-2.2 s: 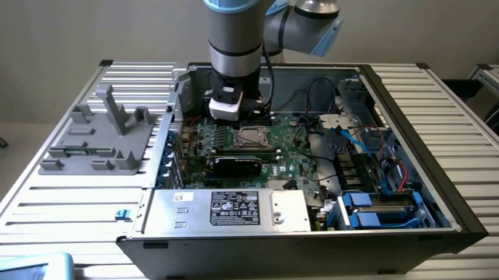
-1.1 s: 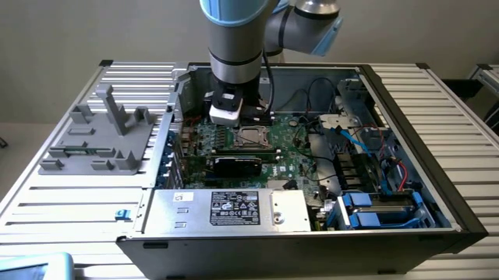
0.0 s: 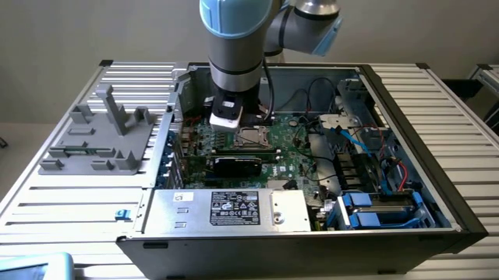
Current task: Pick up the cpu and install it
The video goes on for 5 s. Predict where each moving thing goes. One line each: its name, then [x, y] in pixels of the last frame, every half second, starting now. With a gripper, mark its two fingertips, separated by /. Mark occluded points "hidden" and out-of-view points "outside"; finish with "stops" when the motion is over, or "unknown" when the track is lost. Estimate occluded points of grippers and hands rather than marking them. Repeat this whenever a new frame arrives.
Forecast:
gripper: [237, 130]/[238, 130] [237, 131]/[238, 131] [237, 133]/[237, 133] [237, 135]/[237, 135] [236, 136]/[236, 136] [235, 136]/[236, 136] [235, 137]/[235, 138] [233, 139]/[234, 139] stops

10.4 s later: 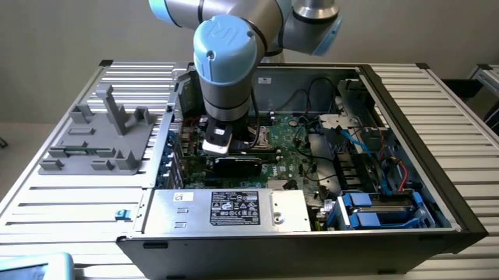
gripper: [229, 145]/[230, 145] [229, 145]/[230, 145] [229, 145]/[230, 145] [229, 145]/[230, 145] [229, 145]/[230, 145] [229, 145]/[230, 146] [229, 146]/[230, 146] [229, 146]/[230, 146] [229, 141]/[230, 141] [230, 134]/[230, 135] [232, 127]/[233, 127]

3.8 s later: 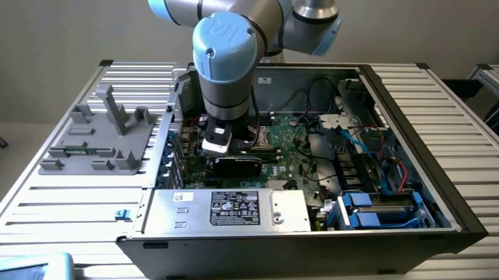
gripper: [229, 144]/[230, 144] [229, 137]/[230, 137] [231, 130]/[232, 130] [234, 123]/[235, 123] [235, 120]/[235, 120] [235, 119]/[235, 119] [235, 117]/[235, 118] [235, 118]/[236, 118] [238, 119]/[238, 119] [243, 117]/[243, 117] [246, 114]/[246, 114]

